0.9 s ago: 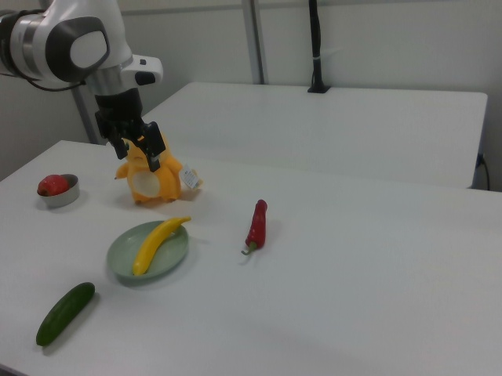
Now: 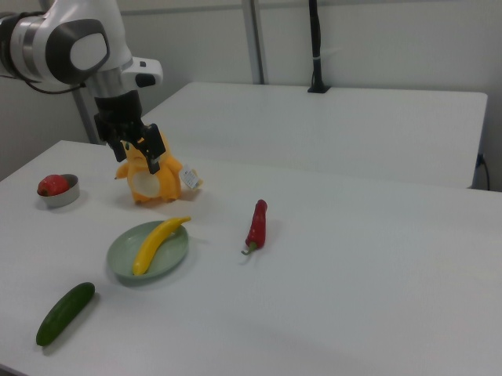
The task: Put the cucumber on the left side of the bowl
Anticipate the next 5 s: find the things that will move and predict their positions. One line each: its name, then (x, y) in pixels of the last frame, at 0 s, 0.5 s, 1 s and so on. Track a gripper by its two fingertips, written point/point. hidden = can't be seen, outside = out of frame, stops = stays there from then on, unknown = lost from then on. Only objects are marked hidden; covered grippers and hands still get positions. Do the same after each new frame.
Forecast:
green cucumber: (65, 313) (65, 313) (65, 313) (65, 313) (65, 313) (66, 313) (67, 305) (70, 243) (58, 189) (33, 165) (22, 163)
gripper: (155, 171)/(125, 161) (136, 192)/(105, 182) (98, 242)/(65, 235) (95, 271)/(62, 265) (88, 291)/(56, 285) (87, 306)/(59, 301) (85, 305)/(70, 302) (91, 256)/(76, 253) (75, 184)/(63, 178) (41, 159)/(28, 153) (36, 163)/(23, 157)

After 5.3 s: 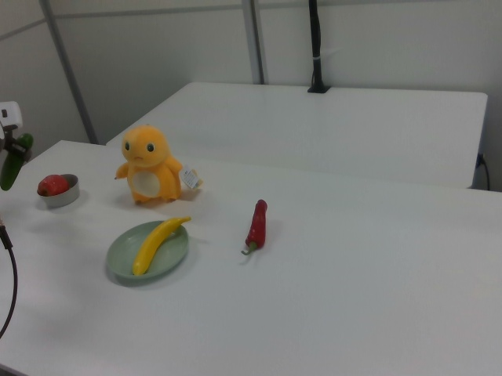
green cucumber: (15, 161) (19, 165) (22, 168) (25, 172) (5, 187) stops
gripper: (27, 158)/(13, 152) (28, 161)/(14, 156) (32, 168)/(18, 162) (37, 168)/(22, 162) (40, 169)/(18, 160) (44, 168)/(22, 159) (45, 165)/(23, 156) (68, 125)/(44, 113) (84, 159)/(59, 150) (86, 187)/(58, 184) (150, 188)/(125, 179)

